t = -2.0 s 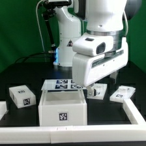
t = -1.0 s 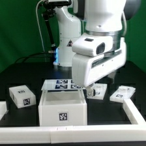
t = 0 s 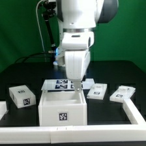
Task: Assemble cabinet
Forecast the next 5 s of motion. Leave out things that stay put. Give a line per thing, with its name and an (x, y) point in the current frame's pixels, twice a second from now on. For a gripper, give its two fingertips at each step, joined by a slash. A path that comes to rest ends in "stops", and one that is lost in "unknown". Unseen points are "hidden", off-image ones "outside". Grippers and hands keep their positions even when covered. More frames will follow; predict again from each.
white cabinet body: (63, 109) (63, 109) (63, 109) (63, 109) (63, 108) (64, 108) (65, 108) (85, 110) (101, 112) (109, 113) (109, 113)
gripper: (80, 91)/(85, 81) (75, 91)/(75, 82) (72, 96)/(71, 86) (71, 101)/(71, 90) (71, 98)/(71, 93) (71, 96)/(71, 95) (73, 96)/(73, 95) (94, 100)/(94, 99) (109, 102)/(108, 102) (113, 102)/(113, 102) (113, 106)/(110, 98)

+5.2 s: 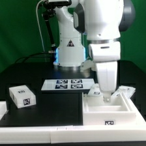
white cabinet door with handle: (123, 94) (123, 94) (123, 94) (123, 94) (123, 94) (122, 94) (120, 92) (114, 86) (112, 86) (113, 89) (111, 86)
gripper: (109, 103)/(106, 93) (103, 87)/(108, 80) (116, 88)/(124, 82) (116, 91)/(125, 84) (120, 94)/(128, 87) (122, 93)/(124, 91) (122, 92)/(122, 91) (114, 83)/(114, 83) (112, 84)/(112, 83) (113, 85)/(113, 85) (111, 83)/(110, 83)

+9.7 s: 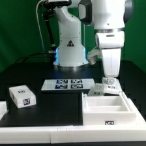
white cabinet body: (108, 113) (108, 113) (108, 113) (108, 113) (108, 113) (108, 113) (108, 113) (107, 113) (107, 112) (106, 111) (106, 111)
white cabinet door with handle: (112, 86) (111, 86) (110, 87) (110, 87) (110, 88) (110, 88) (111, 88) (112, 93) (114, 97) (114, 100) (114, 100)
gripper: (111, 83)/(110, 82) (111, 83)/(110, 82) (109, 84)/(109, 84) (110, 84)/(110, 84) (110, 84)/(110, 83) (110, 85)/(110, 84) (109, 85)/(109, 84) (111, 90)/(111, 89) (113, 94)/(113, 93) (113, 96)/(113, 96) (113, 96)/(113, 96)

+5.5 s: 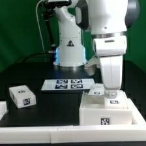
gripper: (113, 97)/(113, 96) (115, 101)/(114, 100) (115, 103)/(114, 99) (112, 102)/(110, 92) (104, 84)/(106, 77) (102, 83)/(106, 77) (93, 83)/(99, 77) (94, 84)/(100, 78) (95, 89)/(100, 82) (96, 92)/(100, 86) (98, 90)/(98, 89)

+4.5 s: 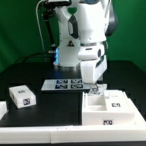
white cabinet door with handle: (97, 91) (97, 91) (97, 91) (94, 82) (89, 84) (89, 85) (89, 85) (91, 86) (92, 86) (92, 87) (91, 88)
gripper: (96, 92)/(100, 86) (98, 90)/(98, 89) (98, 89)/(98, 89) (95, 80)/(95, 79) (89, 82)/(89, 81) (88, 82)/(88, 82) (89, 82)/(89, 81) (91, 82)/(91, 82) (92, 83)/(92, 83) (92, 85)/(92, 84) (92, 85)/(92, 85)

